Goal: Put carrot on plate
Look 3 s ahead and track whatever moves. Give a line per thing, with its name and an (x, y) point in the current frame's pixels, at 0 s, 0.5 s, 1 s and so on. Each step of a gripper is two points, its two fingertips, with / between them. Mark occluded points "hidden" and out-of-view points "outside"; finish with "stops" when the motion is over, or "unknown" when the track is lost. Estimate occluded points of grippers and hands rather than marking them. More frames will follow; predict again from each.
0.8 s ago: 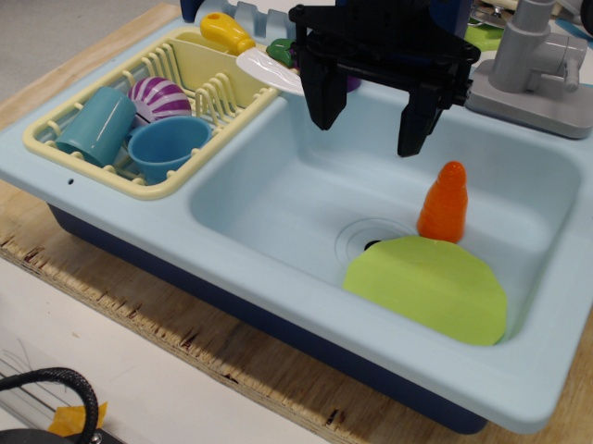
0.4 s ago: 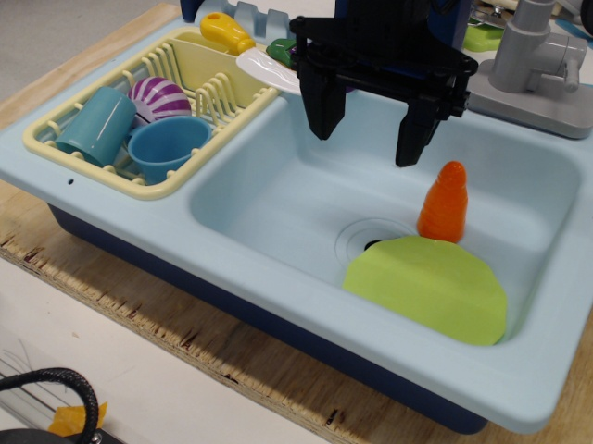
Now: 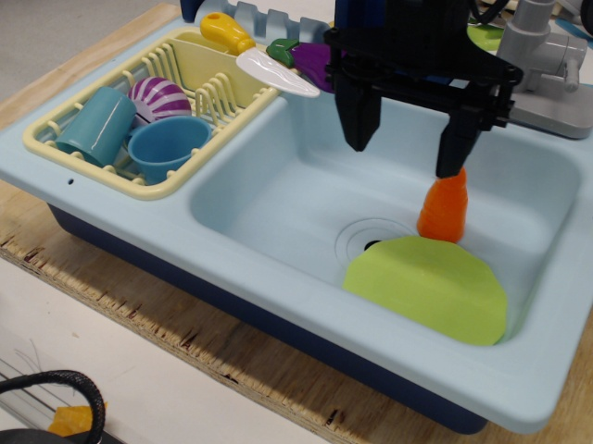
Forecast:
orange toy carrot: (444, 207) (444, 207) (444, 207) (442, 207) (444, 211) (450, 222) (457, 233)
black robot gripper: (359, 149)/(446, 177) (388, 160)/(468, 186) (411, 174)/(488, 198) (411, 196)/(471, 215) (413, 216)/(465, 231) (419, 230)/(476, 245) (424, 244)/(487, 260)

